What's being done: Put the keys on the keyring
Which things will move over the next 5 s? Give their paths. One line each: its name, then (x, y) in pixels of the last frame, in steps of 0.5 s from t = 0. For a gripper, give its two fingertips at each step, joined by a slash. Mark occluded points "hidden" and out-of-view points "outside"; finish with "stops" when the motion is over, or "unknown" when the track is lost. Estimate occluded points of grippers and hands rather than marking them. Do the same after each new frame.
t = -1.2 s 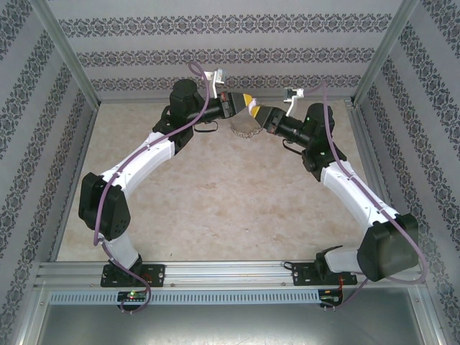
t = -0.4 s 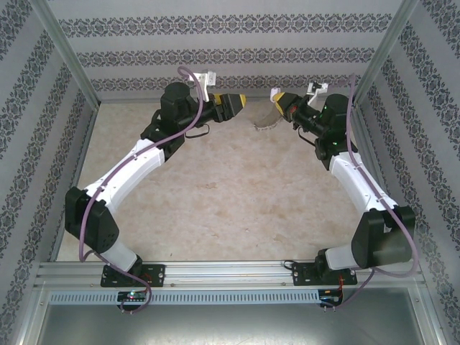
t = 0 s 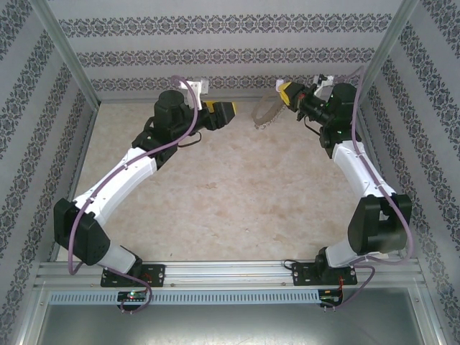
large metal keyring plate with small rings: (268, 110) (261, 106) (249, 109) (247, 115) (217, 132) (205, 160) (206, 170) (209, 172) stops
key with lilac tag: (280, 86) (270, 80) (255, 79) (250, 87) (224, 113) (223, 155) (230, 172) (234, 184) (233, 188) stops
robot's left gripper: (221, 104)/(235, 106) (210, 110)/(226, 113) (199, 108)/(217, 111) (195, 108)/(214, 111) (185, 105)/(205, 108) (183, 110)/(203, 113) (184, 111)/(205, 114) (187, 112)/(207, 115) (188, 113)/(209, 115) (185, 112)/(208, 115) (147, 121)/(177, 125)
robot's right gripper: (280, 88)/(280, 88) (272, 83)/(272, 83) (258, 82)/(258, 83) (252, 91)/(252, 91) (219, 111)/(220, 111) (226, 161)/(226, 161) (233, 175)/(233, 175) (237, 186)/(237, 187) (238, 187)/(242, 192) (253, 172)/(263, 184) (294, 135)/(317, 142)

